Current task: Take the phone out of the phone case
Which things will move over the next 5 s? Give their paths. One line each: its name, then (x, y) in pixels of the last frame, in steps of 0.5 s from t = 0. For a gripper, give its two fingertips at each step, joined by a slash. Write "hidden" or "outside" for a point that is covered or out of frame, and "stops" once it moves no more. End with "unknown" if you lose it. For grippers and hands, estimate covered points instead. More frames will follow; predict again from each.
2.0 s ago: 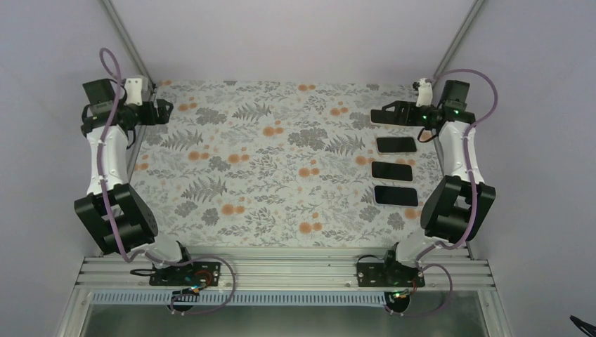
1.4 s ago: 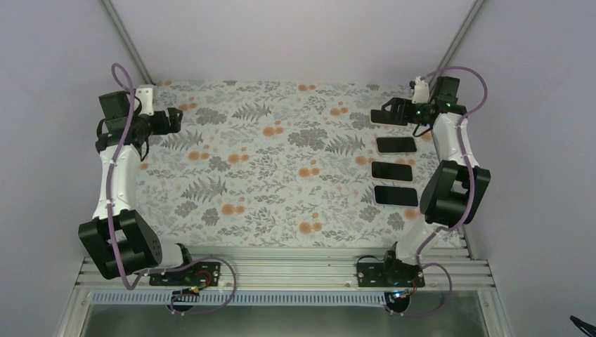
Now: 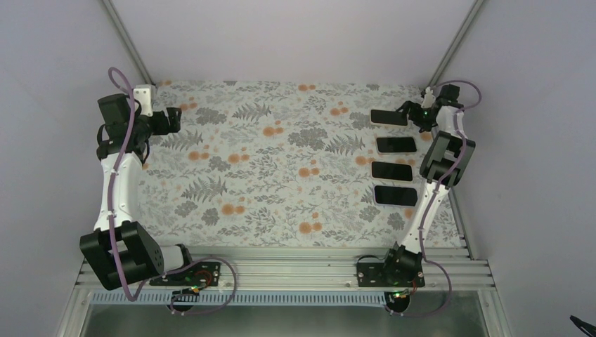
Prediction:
black-screened phone: (388, 117) (386, 117) (372, 119) (352, 131) (332, 142) (325, 164) (323, 175) stops
pale pink phone case: (388, 117) (386, 117) (372, 119) (352, 131) (332, 142) (325, 164) (323, 175) stops
robot's left gripper: (149, 111)/(180, 110) (149, 111)/(180, 110) (149, 111)/(180, 110) (150, 111)/(181, 111) (150, 111)/(180, 110) (149, 111)/(180, 111) (141, 108)/(174, 107) (136, 105)/(170, 104) stops
robot's right gripper: (396, 113)/(414, 122) (387, 109)/(405, 118) (371, 110)/(388, 115) (350, 117)/(365, 118) (327, 130)/(340, 129) (299, 154)/(308, 148) (306, 164)/(322, 154) (321, 171)/(344, 161) (312, 181)/(334, 170) (311, 182)/(331, 170) (312, 178)/(329, 169)

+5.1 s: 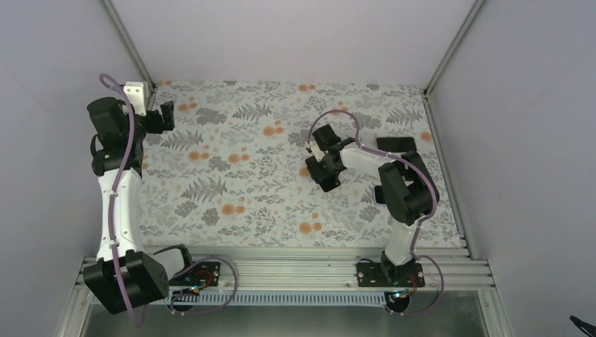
black-screened phone: (323, 173) (307, 128) (291, 110) (270, 118) (260, 123) (255, 126) (256, 130) (259, 137) (263, 151) (267, 159) (269, 161)
pale pink phone case: (323, 173) (307, 128) (291, 110) (270, 118) (260, 123) (255, 126) (256, 130) (259, 137) (263, 151) (267, 159) (269, 161)
robot's left gripper: (138, 101)/(173, 103) (182, 99)/(209, 110) (213, 107)/(233, 116) (229, 101)/(245, 106) (239, 113)/(247, 114) (244, 113)/(245, 114) (243, 116)/(245, 117) (245, 123)/(246, 125) (248, 135)/(249, 138) (254, 144)/(255, 146) (257, 145)/(257, 147)
robot's right gripper: (313, 176)/(329, 166) (297, 129)/(314, 119) (279, 116)/(297, 103) (261, 128)/(278, 111) (249, 133)/(266, 113) (250, 134)/(267, 113) (255, 138)/(276, 111) (270, 163)/(283, 135) (272, 177)/(277, 149) (267, 170)/(272, 153) (267, 165)/(268, 158)

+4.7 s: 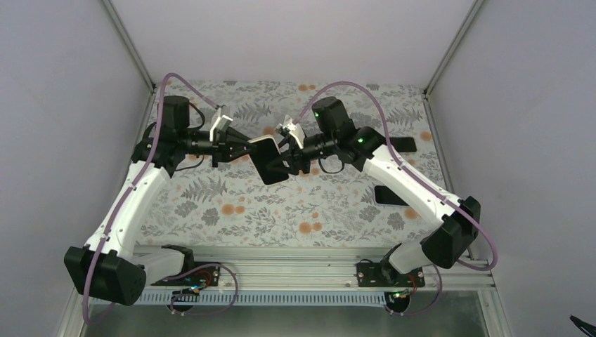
black-screened phone: (268, 160) (269, 161) (269, 164) (270, 144) (271, 123) (276, 115) (277, 115) (278, 114) (279, 114) stops
pale pink phone case: (268, 160) (269, 161) (269, 164) (270, 144) (271, 123) (276, 115) (277, 115) (278, 114) (279, 114) stops
robot's left gripper: (256, 144)/(256, 147) (258, 145)/(258, 147) (257, 141)/(258, 152) (244, 128)/(247, 149) (242, 127)/(245, 151) (244, 126)/(247, 149) (251, 132)/(252, 151) (259, 133)/(260, 145) (261, 134)/(262, 144) (264, 139)/(264, 145) (265, 140)/(266, 143)
robot's right gripper: (267, 167)/(270, 155) (266, 165)/(268, 159) (266, 165)/(267, 163) (270, 148)/(271, 146) (269, 123)/(269, 121) (276, 111)/(276, 110) stops

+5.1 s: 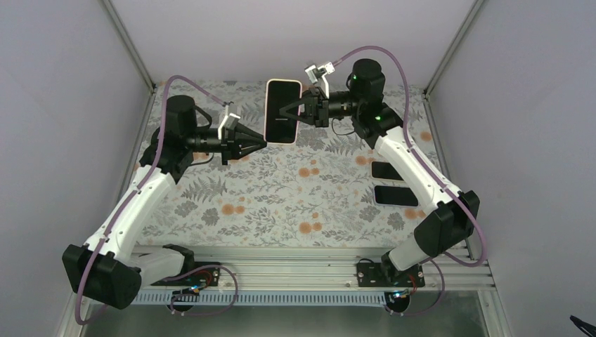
black-screened phone: (283, 112) (283, 111) (278, 130) (283, 126) (286, 122) (287, 118) (288, 114) (287, 114) (284, 118) (282, 123) (280, 126)
pale pink phone case: (283, 112) (283, 111) (278, 130) (283, 126) (286, 122) (287, 118) (288, 114) (287, 114) (284, 118) (282, 123) (280, 126)
robot's left gripper: (265, 139)/(266, 142) (266, 139)/(266, 141) (261, 127)/(262, 129) (259, 126)/(262, 134) (265, 136)/(267, 155) (269, 134)/(271, 152) (268, 131)/(270, 144) (267, 129)/(269, 138) stops
robot's right gripper: (279, 112)/(279, 111) (279, 112)/(279, 111) (277, 129)/(275, 128) (281, 133)/(280, 132) (285, 119)/(284, 118) (285, 117)/(284, 116) (285, 113)/(285, 112) (285, 112)/(285, 111) (283, 115)/(282, 113) (278, 126)/(278, 125) (276, 129)/(276, 127)

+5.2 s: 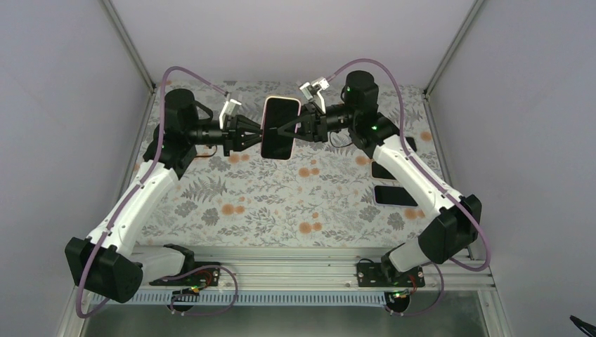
black-screened phone: (280, 128) (281, 126) (279, 124) (279, 125) (278, 125) (275, 119) (271, 113) (257, 105) (247, 107) (247, 111) (247, 112)
pale pink phone case: (280, 128) (281, 126) (279, 124) (279, 125) (278, 125) (275, 119) (271, 113) (257, 105) (247, 107) (247, 111) (247, 112)
robot's left gripper: (269, 131)/(269, 133) (269, 130)/(269, 132) (269, 129)/(269, 130) (271, 128)/(271, 133) (272, 130)/(272, 136) (273, 132)/(273, 134) (268, 119)/(268, 120) (255, 113)/(256, 112) (247, 117)/(248, 115) stops
robot's right gripper: (278, 132)/(276, 129) (281, 132)/(280, 130) (284, 128)/(283, 127) (283, 131)/(282, 129) (281, 133)/(280, 132) (279, 131)/(278, 129) (291, 102)/(290, 94) (275, 111)/(287, 86) (261, 128)/(277, 100) (251, 135)/(262, 110) (249, 135)/(259, 112)

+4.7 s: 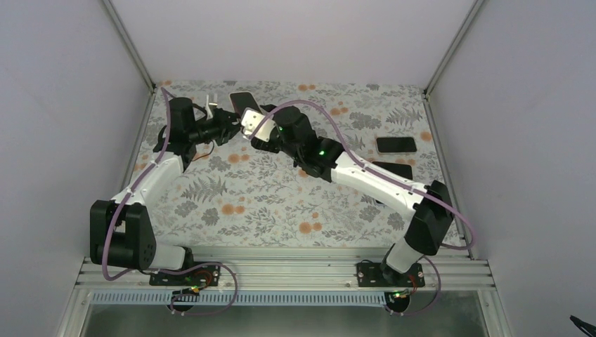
black-screened phone: (248, 113) (246, 111) (248, 112) (247, 113) (247, 114) (246, 113) (245, 111) (244, 109) (253, 99) (263, 88) (267, 91)
pale pink phone case: (248, 113) (246, 111) (248, 112) (247, 113) (247, 114) (246, 113) (245, 113) (243, 112) (243, 109) (243, 107) (225, 101)
robot's left gripper: (248, 120)/(248, 118) (246, 118)/(247, 117) (248, 119)/(248, 118) (247, 121)/(248, 120) (247, 122)/(247, 120) (246, 121)/(246, 119) (245, 119)/(246, 117) (245, 117)/(245, 115) (242, 122)/(243, 121) (241, 118)/(242, 117) (229, 105)/(230, 105)
robot's right gripper: (251, 130)/(261, 107) (248, 133)/(257, 112) (252, 130)/(258, 114) (250, 135)/(257, 116) (248, 133)/(256, 115) (248, 125)/(253, 114) (249, 119)/(250, 117) (249, 114)/(250, 113) (254, 108)/(255, 106) (271, 96)/(272, 95) (278, 100)/(279, 99)

